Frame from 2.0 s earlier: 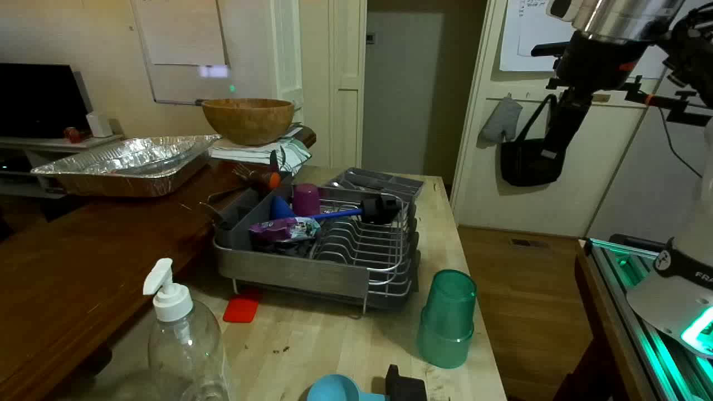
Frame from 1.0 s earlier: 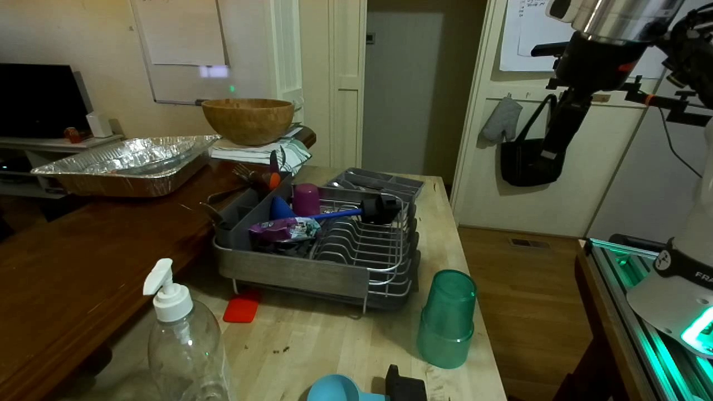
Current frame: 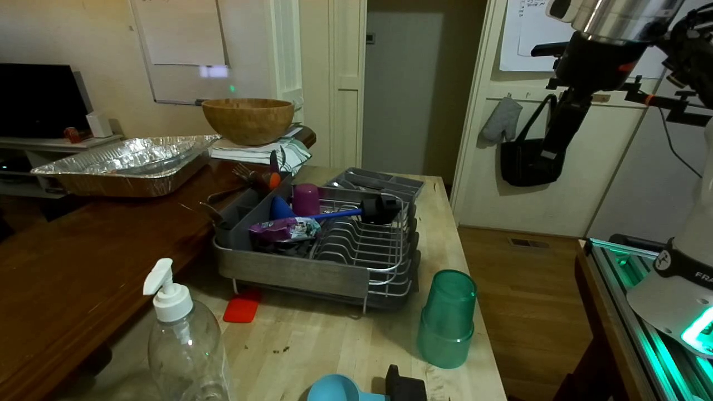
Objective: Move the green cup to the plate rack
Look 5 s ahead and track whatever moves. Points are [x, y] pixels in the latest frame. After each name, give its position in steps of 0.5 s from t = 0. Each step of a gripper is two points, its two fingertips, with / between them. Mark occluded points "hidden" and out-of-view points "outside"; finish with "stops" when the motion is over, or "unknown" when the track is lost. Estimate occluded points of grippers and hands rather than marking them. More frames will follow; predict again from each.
green plastic cup: [447, 320] [447, 320] [447, 320] [447, 320] [447, 320] [447, 320] [447, 320] [446, 320] [449, 308] [461, 267] [435, 246]
gripper: [548, 143]/[538, 169] [540, 144]/[529, 168] [514, 197]/[515, 223] [512, 228]/[523, 260] [497, 237]/[501, 268] [474, 259]/[477, 295] [457, 267]/[460, 305] [445, 278]/[446, 310] [446, 276]/[447, 308] [463, 208]/[461, 236] [436, 142]/[422, 156]

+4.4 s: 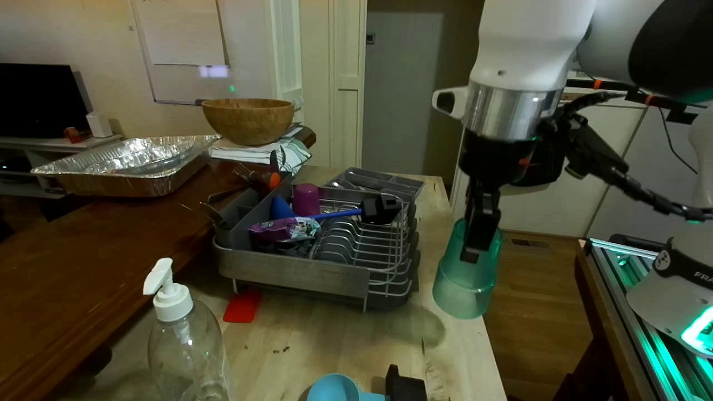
green plastic cup: [467, 271] [440, 250] [413, 229] [392, 214] [391, 223] [389, 227] [386, 227] [383, 230] [378, 237] [367, 241] [345, 246]
gripper: [467, 227]/[467, 257] [443, 149]/[430, 166] [414, 145]/[397, 154] [403, 186]/[387, 198] [399, 190]/[383, 205] [392, 190]/[375, 206] [386, 190]/[369, 206] [382, 189]/[365, 205] [377, 194]/[360, 211] [375, 207]/[359, 225] [390, 213]/[371, 240]

